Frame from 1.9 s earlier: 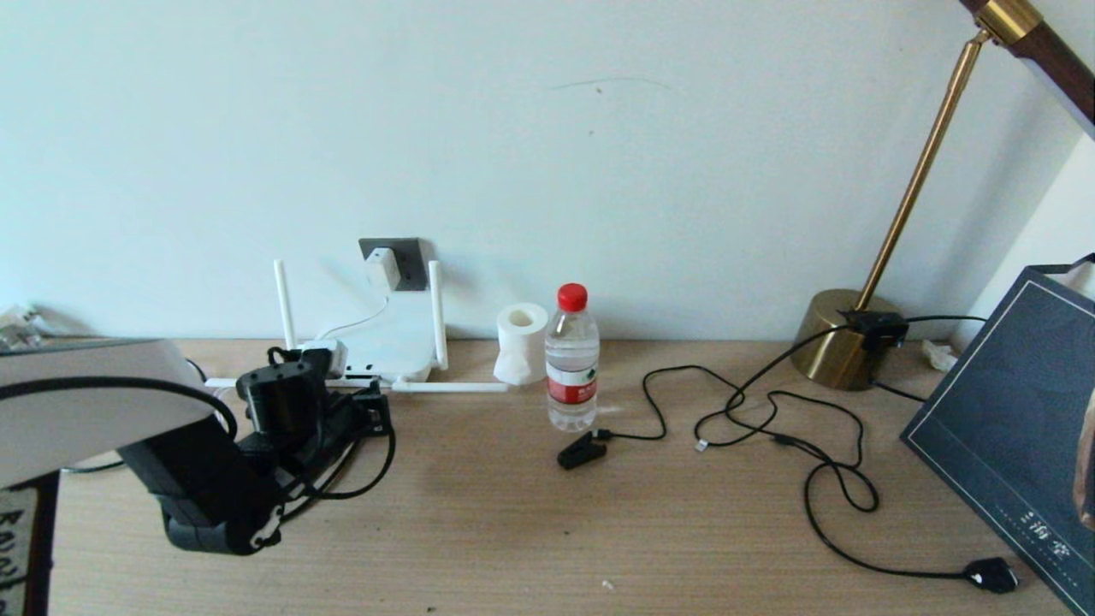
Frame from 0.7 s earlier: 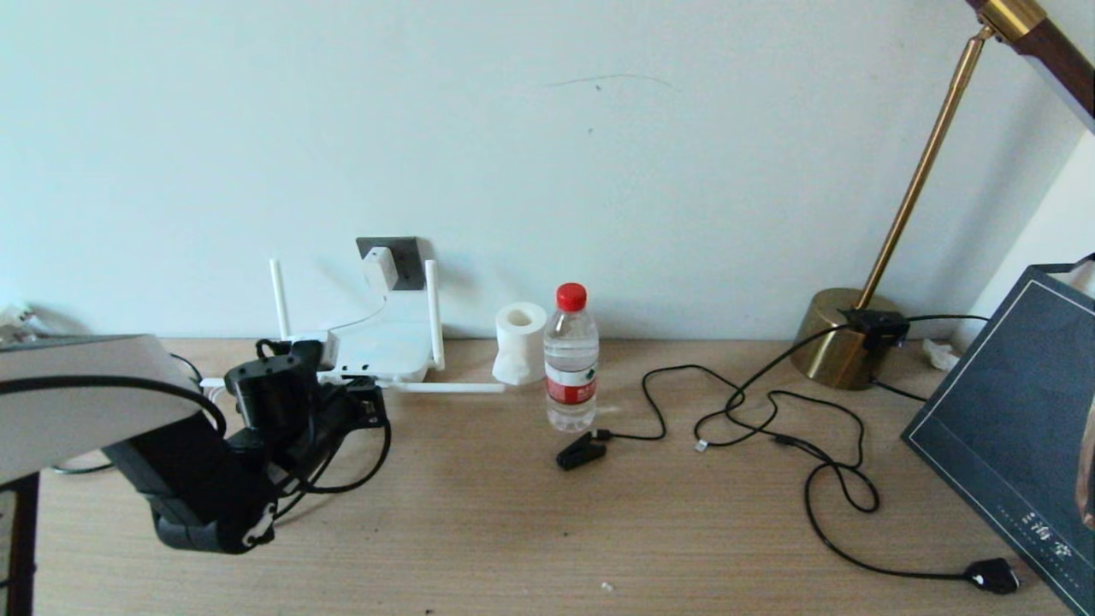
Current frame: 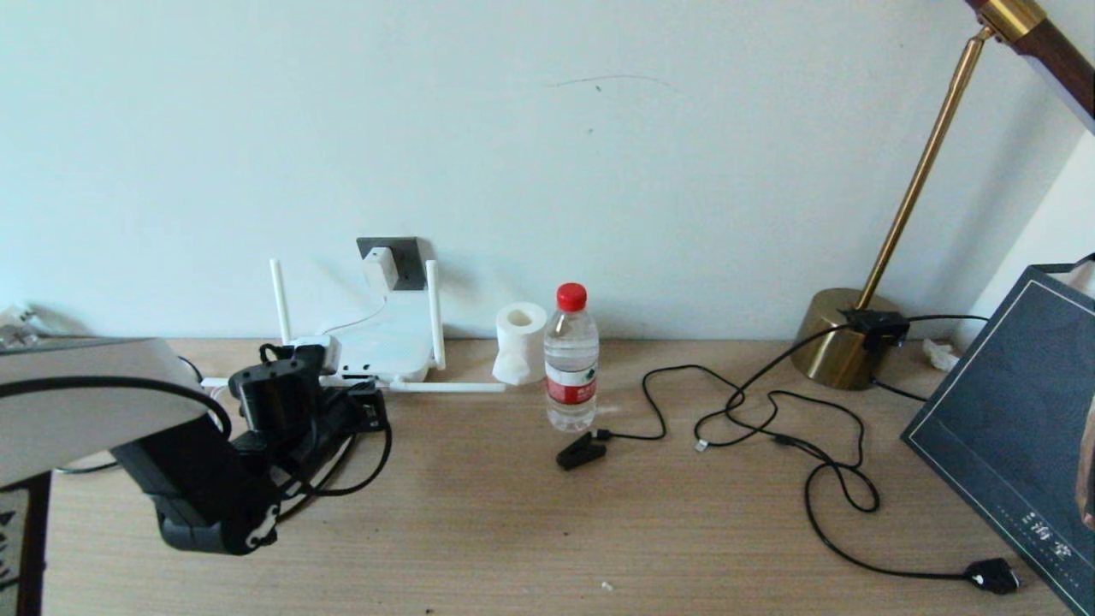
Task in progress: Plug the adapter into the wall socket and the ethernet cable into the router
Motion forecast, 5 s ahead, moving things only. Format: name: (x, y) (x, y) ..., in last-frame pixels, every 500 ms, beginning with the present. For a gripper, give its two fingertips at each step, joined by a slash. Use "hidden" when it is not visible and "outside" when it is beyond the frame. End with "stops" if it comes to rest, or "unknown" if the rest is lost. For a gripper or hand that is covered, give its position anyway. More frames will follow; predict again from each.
black ethernet cable: (190, 465) (190, 465) (182, 475) (175, 484) (168, 493) stops
robot's left gripper: (364, 386)/(366, 386) (364, 387)/(367, 387) (364, 388)/(367, 388) (357, 405)/(360, 405) (332, 481)/(335, 482) (328, 500)/(331, 501) (311, 506)/(346, 513) (298, 508)/(357, 520) (277, 497)/(344, 526) (265, 478)/(332, 519) (275, 480)/(331, 516)

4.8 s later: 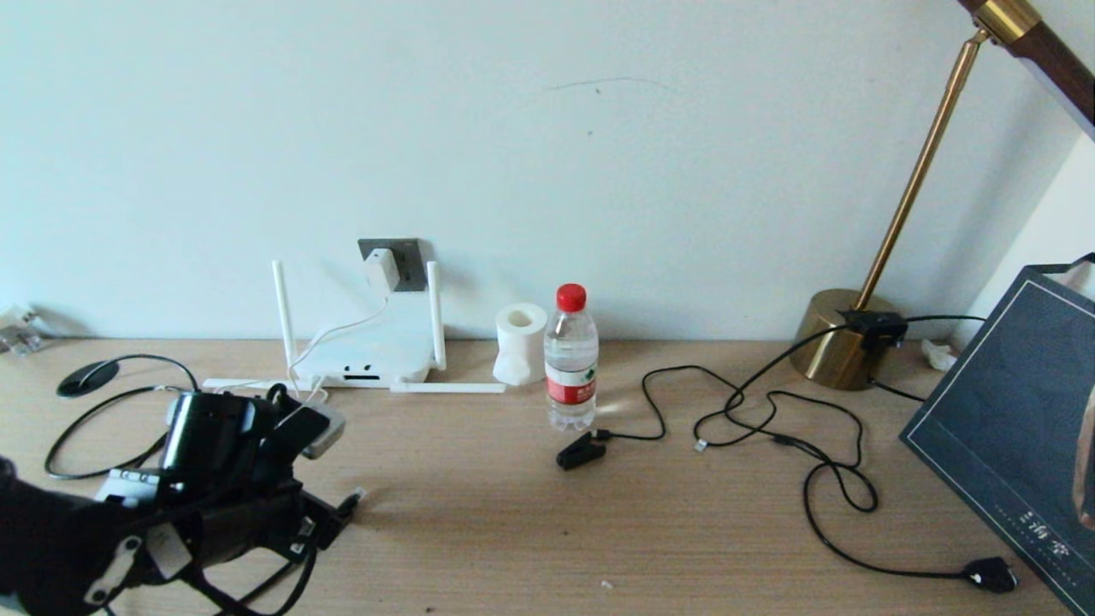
black ethernet cable: (169, 496) (165, 493) (161, 490) (164, 495) (164, 491) (164, 488) (164, 486) (160, 484) (156, 483) (149, 485) (137, 487)
robot's left gripper: (267, 476)/(334, 517) (287, 493)/(321, 515) (302, 517)/(306, 519) (332, 522)/(335, 523) (315, 498)/(319, 497) (311, 465)/(314, 464) (332, 455)/(336, 454) (331, 442)/(336, 441) (312, 443)/(316, 442) (296, 437)/(301, 436) (290, 486)/(295, 486)

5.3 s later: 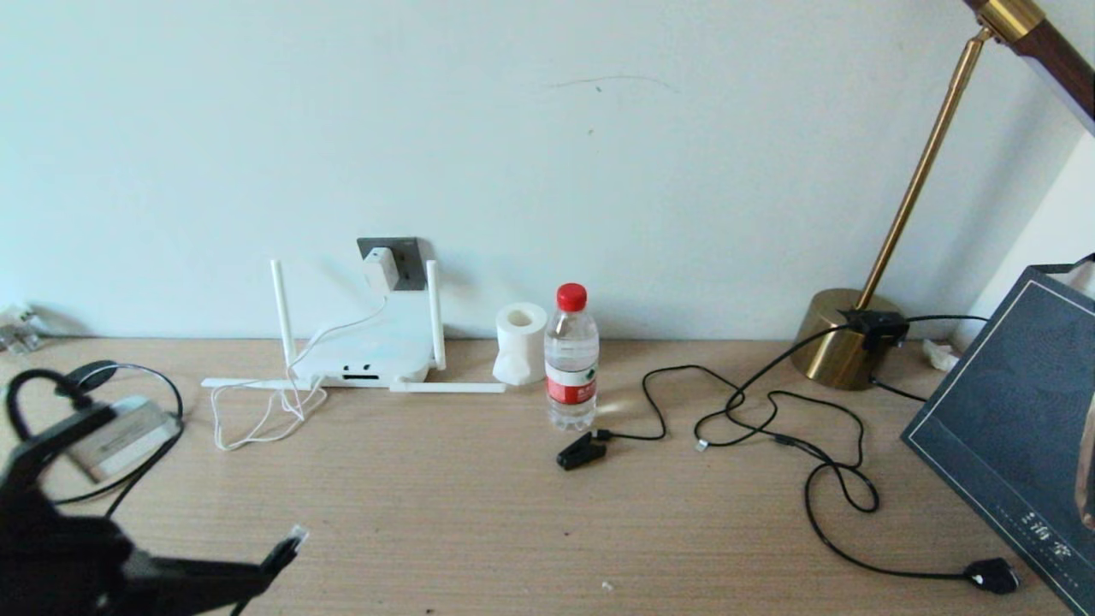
black ethernet cable: (120, 483) (110, 476) (145, 441) (182, 391) (206, 377) (227, 381) (248, 385) (244, 379) (247, 373) (258, 363) (276, 353)
robot's left gripper: (260, 558)/(263, 560) outside (278, 395)/(281, 398) (361, 253)/(366, 256) (414, 246)/(417, 250) (477, 295)/(479, 300) (486, 333)/(488, 339) (487, 322)/(489, 327) (489, 301)/(491, 306) (504, 277)/(506, 282) (532, 262)/(534, 267)
robot's right gripper: outside outside outside outside outside outside outside outside (888, 431)/(887, 430) (702, 323)/(703, 323) (653, 289)/(664, 289)

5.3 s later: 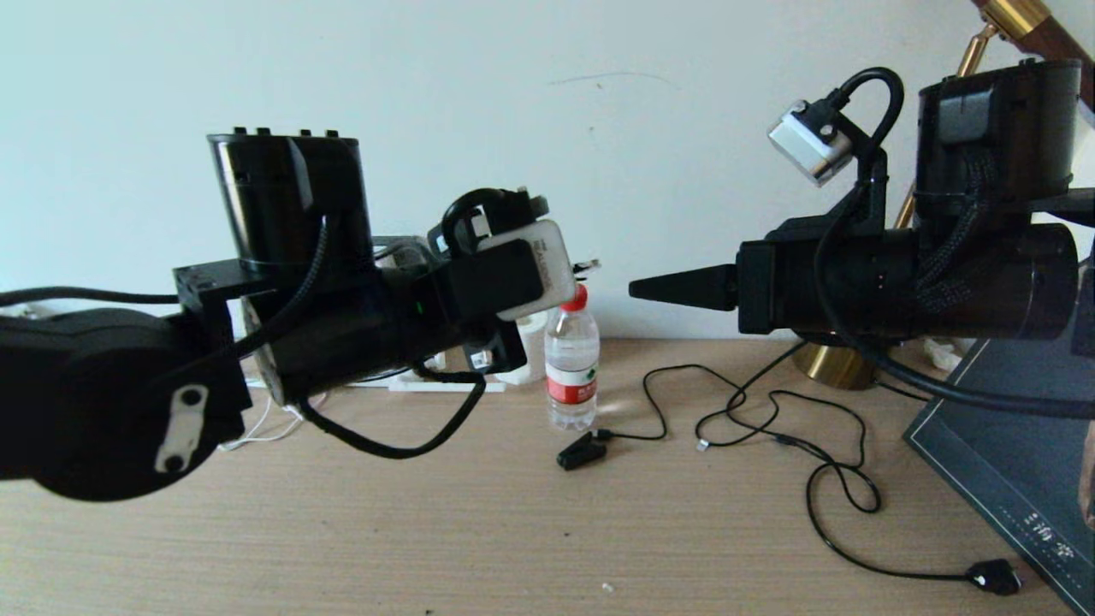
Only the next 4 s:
black ethernet cable: (287, 351) (299, 354) (307, 358) (312, 360) stops
robot's left gripper: (553, 266)/(555, 271) (571, 279)/(573, 284) (585, 284)/(586, 290) (598, 285)/(599, 291) (602, 288)/(604, 294) stops
robot's right gripper: (638, 280)/(666, 279) (621, 300)/(664, 286) (615, 301)/(664, 274) (612, 303)/(664, 270) (623, 281)/(654, 262) (632, 280)/(636, 277) (628, 287)/(638, 280) (613, 298)/(649, 276) (620, 299)/(644, 283)

